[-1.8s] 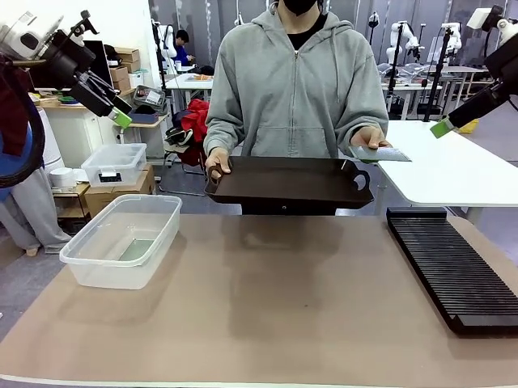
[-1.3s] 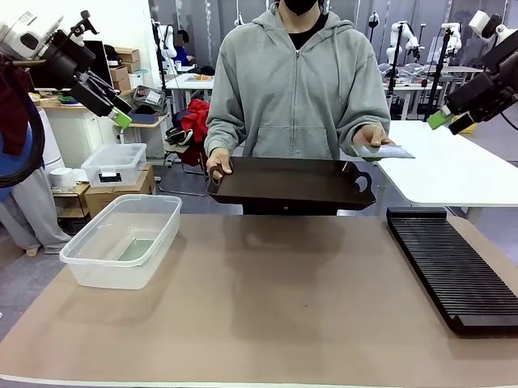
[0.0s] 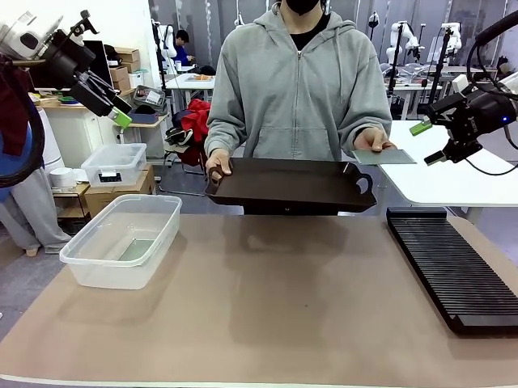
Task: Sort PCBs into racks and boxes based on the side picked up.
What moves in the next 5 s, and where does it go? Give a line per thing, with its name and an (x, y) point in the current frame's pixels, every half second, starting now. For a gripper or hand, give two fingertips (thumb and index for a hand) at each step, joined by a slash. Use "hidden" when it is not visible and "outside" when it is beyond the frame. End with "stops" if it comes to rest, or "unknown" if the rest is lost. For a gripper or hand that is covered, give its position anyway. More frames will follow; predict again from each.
green circuit board: (384, 157) (384, 158) (382, 158) (383, 157) (384, 156) (386, 154) (386, 154) (385, 154) (385, 154) (387, 153) (405, 145)
hand on the right: (377, 150)/(396, 150) (376, 150)/(396, 150) (374, 151)/(394, 151) (374, 151)/(393, 149) (375, 150)/(393, 146) (376, 148)/(394, 145) (379, 140)/(398, 154) (384, 126)/(404, 168) (358, 163)/(368, 181) (356, 172)/(362, 183) (359, 173)/(364, 184)
robot's right gripper: (426, 162)/(412, 134) (408, 164)/(400, 134) (392, 149)/(392, 147) (393, 152)/(393, 150) (393, 151)/(394, 150) (395, 149)/(395, 148) (395, 149)/(395, 148) (395, 149)/(395, 148) (395, 149)/(395, 148) (395, 149)/(395, 148) (422, 132)/(422, 131)

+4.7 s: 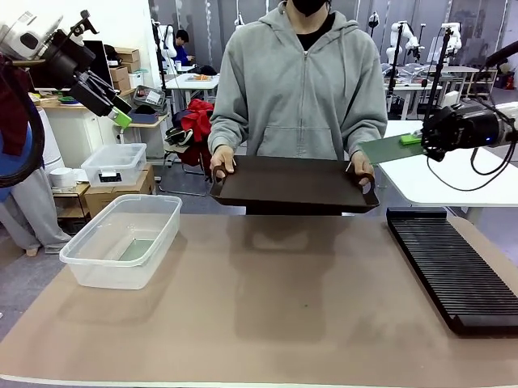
green circuit board: (392, 149) (413, 143) (435, 138) (445, 138) (465, 157) (476, 177) (476, 179) (477, 179) (475, 181) (462, 197) (451, 211)
robot's right gripper: (399, 145)/(399, 144) (439, 125)/(440, 125) (458, 128)/(458, 128) (456, 128)/(456, 128) (476, 148)/(477, 148) (491, 168)/(492, 168) (490, 170)/(491, 170) (489, 169)/(490, 169) (488, 171)/(488, 171) (474, 188)/(474, 189) (458, 204)/(458, 204)

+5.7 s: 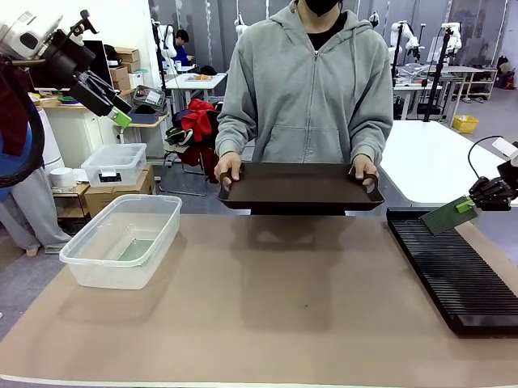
green circuit board: (448, 215) (440, 217) (431, 220) (431, 224) (432, 227) (433, 229) (436, 234) stops
robot's right gripper: (457, 209)/(457, 209) (450, 211)/(450, 211) (440, 213)/(441, 214) (439, 218)/(440, 218) (441, 223)/(441, 223) (442, 225)/(442, 225) (443, 230)/(449, 236) (444, 228)/(457, 242) (452, 216)/(468, 233) (456, 210)/(471, 228) (455, 212)/(470, 229)

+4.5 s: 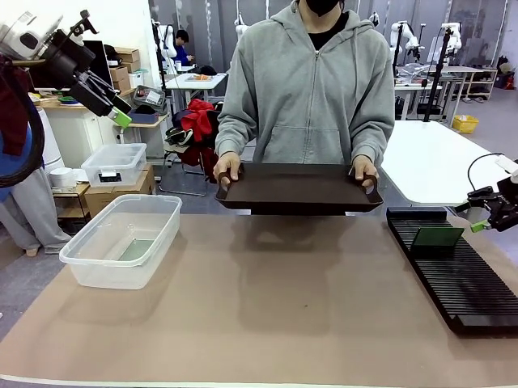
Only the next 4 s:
robot's right gripper: (456, 210)/(471, 228) (455, 212)/(470, 229) (460, 180)/(473, 197) (484, 159)/(493, 172) (493, 142)/(505, 151) (502, 132)/(513, 144) (516, 122)/outside (516, 116)/outside (516, 116)/outside

